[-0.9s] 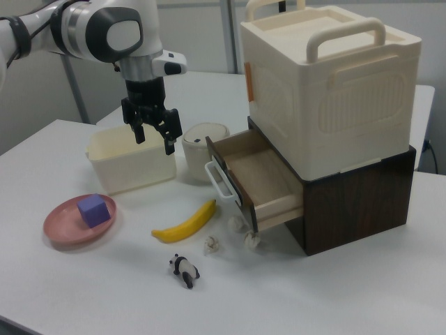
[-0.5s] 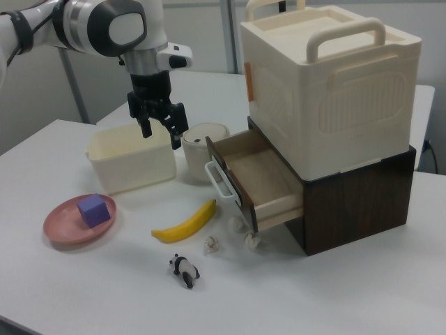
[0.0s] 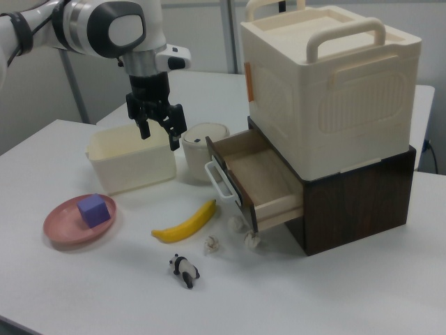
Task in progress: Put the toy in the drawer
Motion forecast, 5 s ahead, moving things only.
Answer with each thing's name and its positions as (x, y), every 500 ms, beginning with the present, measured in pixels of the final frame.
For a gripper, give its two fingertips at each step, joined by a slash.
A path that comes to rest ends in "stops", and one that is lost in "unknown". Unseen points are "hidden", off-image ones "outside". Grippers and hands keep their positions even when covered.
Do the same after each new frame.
gripper: (175, 148)/(148, 138) (174, 154)/(147, 144) (163, 175)/(134, 166) (171, 203)/(131, 207) (181, 227)/(145, 244) (198, 245)/(167, 266) (197, 260)/(175, 275) (197, 252)/(179, 265) (194, 259)/(177, 271) (191, 264)/(181, 270) (192, 262)/(183, 269)

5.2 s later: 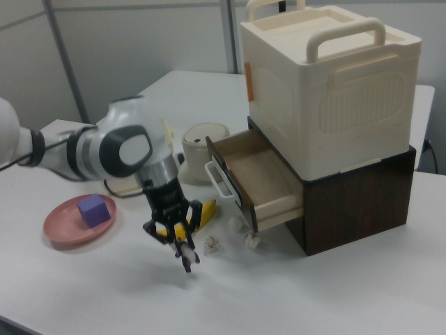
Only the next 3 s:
panda toy: (185, 254) (186, 187) (203, 158) (229, 156) (254, 163) (279, 170) (293, 173)
gripper: (192, 248)/(182, 254) (190, 180)/(180, 185) (202, 136)/(191, 142) (240, 155)/(230, 160) (243, 167)/(241, 168) (249, 145)/(226, 153) (192, 138)/(157, 137)

